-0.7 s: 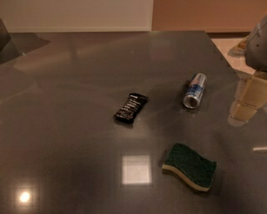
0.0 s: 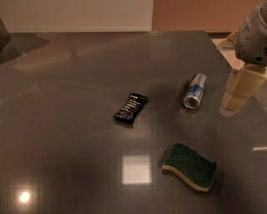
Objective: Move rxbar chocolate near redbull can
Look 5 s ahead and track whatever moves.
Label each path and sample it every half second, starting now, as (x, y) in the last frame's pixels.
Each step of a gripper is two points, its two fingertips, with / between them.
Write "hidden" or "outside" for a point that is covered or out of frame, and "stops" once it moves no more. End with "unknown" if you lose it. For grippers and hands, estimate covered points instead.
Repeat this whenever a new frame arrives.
black chocolate rxbar: (131, 108) (131, 108) (131, 108) (131, 108) (131, 108) (131, 108) (131, 108) (131, 108) (134, 108) (141, 105) (151, 94)
robot gripper: (218, 47)/(225, 113) (187, 41)/(203, 101) (158, 45)/(183, 98) (133, 55)/(167, 100) (122, 69)/(161, 106) (116, 82)/(160, 113) (116, 90)/(157, 115) (119, 99)/(149, 114) (126, 101)/(145, 110) (135, 98)/(149, 106) (147, 87)/(158, 95)

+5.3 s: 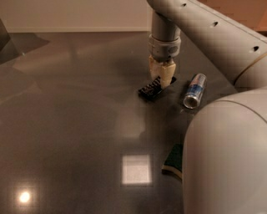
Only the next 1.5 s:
black chocolate rxbar: (157, 87) (166, 82) (171, 83) (171, 83)
robot gripper: (154, 79)/(164, 87) (165, 74)/(171, 80) (172, 74)/(174, 76) (172, 74)/(174, 76)

